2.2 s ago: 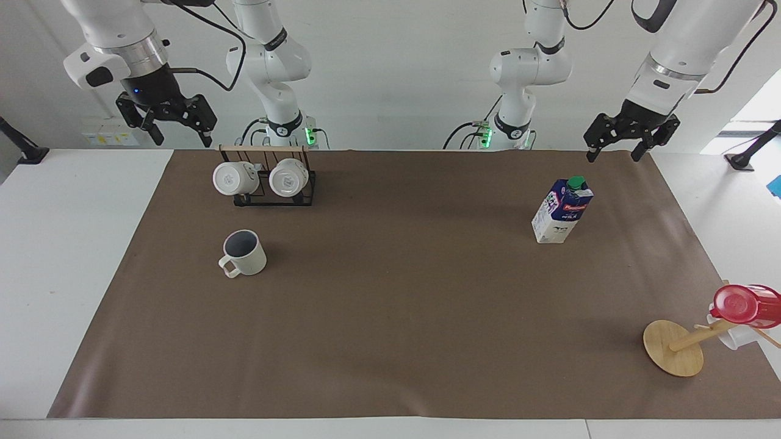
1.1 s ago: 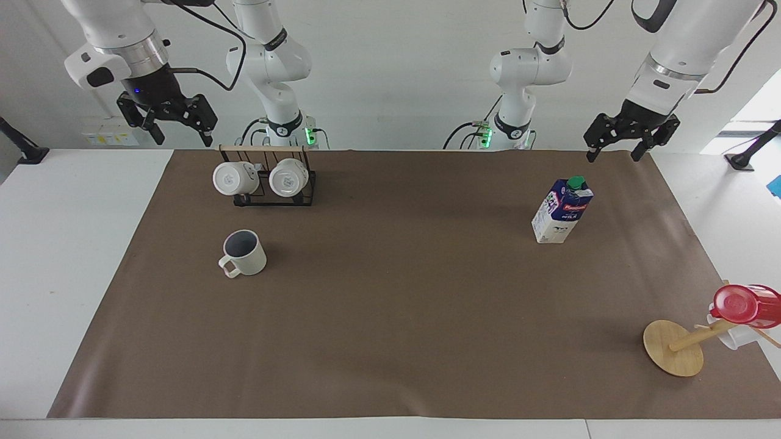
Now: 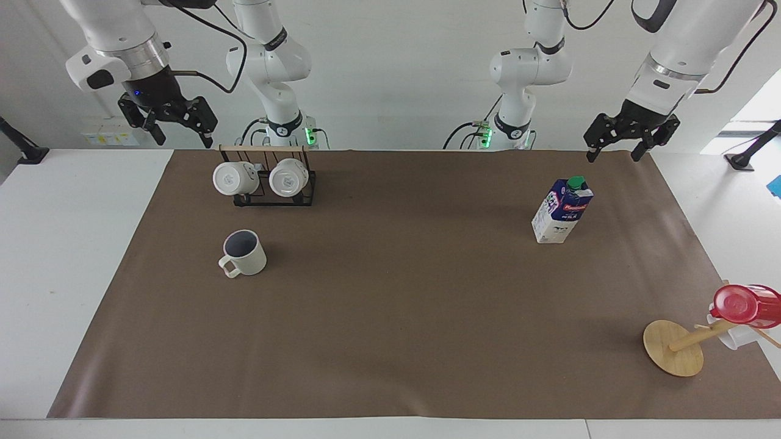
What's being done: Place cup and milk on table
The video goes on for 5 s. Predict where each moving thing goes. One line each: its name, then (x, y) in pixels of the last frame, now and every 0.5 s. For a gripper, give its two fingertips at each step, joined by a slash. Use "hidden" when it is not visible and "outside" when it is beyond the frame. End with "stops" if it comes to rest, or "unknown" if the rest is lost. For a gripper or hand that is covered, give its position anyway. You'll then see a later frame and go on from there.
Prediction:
white mug with dark interior: (244, 252) (244, 252) (244, 252) (244, 252) (244, 252) (244, 252) (244, 252) (243, 253) (239, 255) (246, 256) (279, 247)
robot's right gripper: (163, 142)/(207, 145) (164, 142)/(207, 145) (169, 143)/(212, 147) (186, 169)/(228, 172) (224, 219)/(261, 224) (236, 239)/(271, 243) (235, 247)/(268, 253) (244, 252)/(263, 255) (254, 256)/(255, 256) (261, 258)/(262, 258) (295, 244)/(297, 245)

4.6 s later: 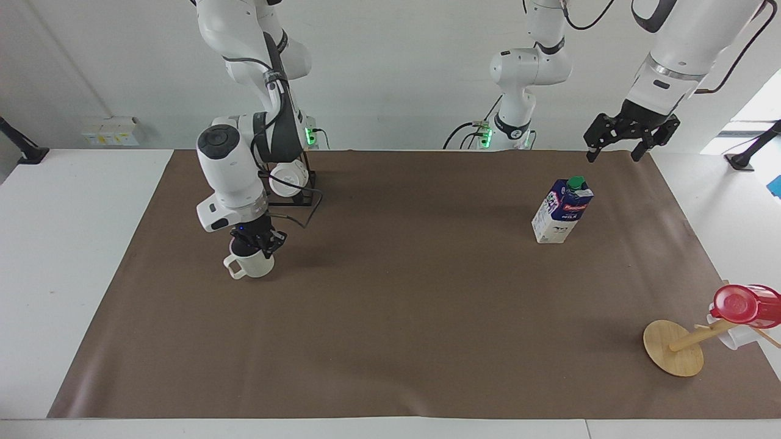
white mug with dark interior: (250, 256) (287, 244) (320, 236) (349, 238) (370, 240) stops
robot's left gripper: (596, 159)/(639, 157) (596, 159)/(639, 157) (596, 159)/(639, 157) (596, 159)/(639, 157) (597, 159)/(640, 157) (599, 159)/(642, 157) (599, 159)/(642, 157) (594, 159)/(637, 158) (581, 166)/(622, 166) (569, 180)/(607, 181) (562, 192)/(599, 193)
robot's right gripper: (267, 255)/(269, 255) (304, 242)/(306, 243) (342, 235)/(344, 235) (378, 241)/(379, 242) (386, 241)/(387, 241) (389, 239)/(390, 240) (385, 239)/(393, 240) (371, 233)/(403, 237) (345, 211)/(381, 215) (313, 203)/(351, 206) (252, 196)/(290, 198)

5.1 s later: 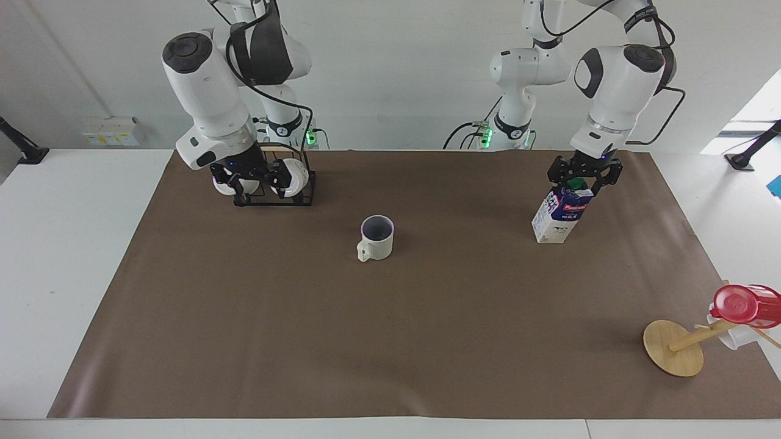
blue and white milk carton: (561, 211) (561, 211) (561, 211) (557, 209) (544, 206) (495, 213) (450, 226) (439, 231) stops
robot's left gripper: (562, 193)/(598, 194) (564, 196)/(592, 197) (567, 196)/(589, 197) (573, 195)/(590, 195) (540, 189)/(556, 188) (489, 198)/(505, 197) (447, 215)/(463, 213) (440, 217)/(456, 215) (438, 217)/(457, 216) (429, 214)/(464, 212) (435, 206)/(473, 203)
robot's right gripper: (243, 194)/(281, 196) (211, 193)/(249, 195) (187, 191)/(226, 194) (166, 171)/(208, 174) (158, 149)/(203, 152) (160, 135)/(205, 137) (161, 132)/(206, 134) (163, 130)/(208, 132) stops

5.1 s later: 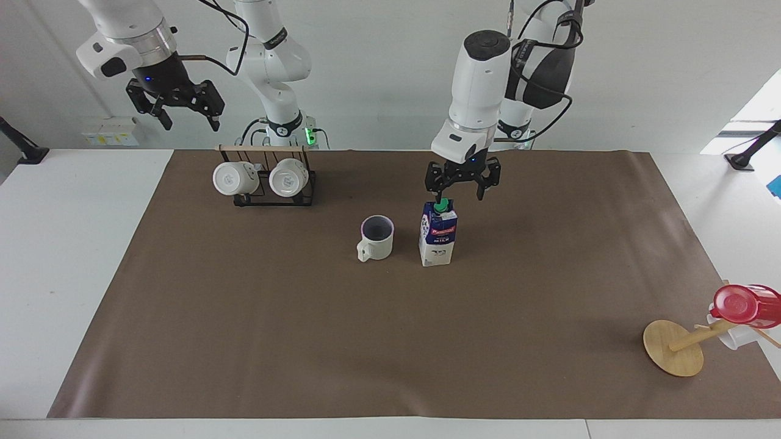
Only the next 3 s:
robot's left gripper: (442, 202)/(480, 199) (505, 180)/(547, 177) (576, 161)/(620, 160) (591, 159)/(636, 159) stops

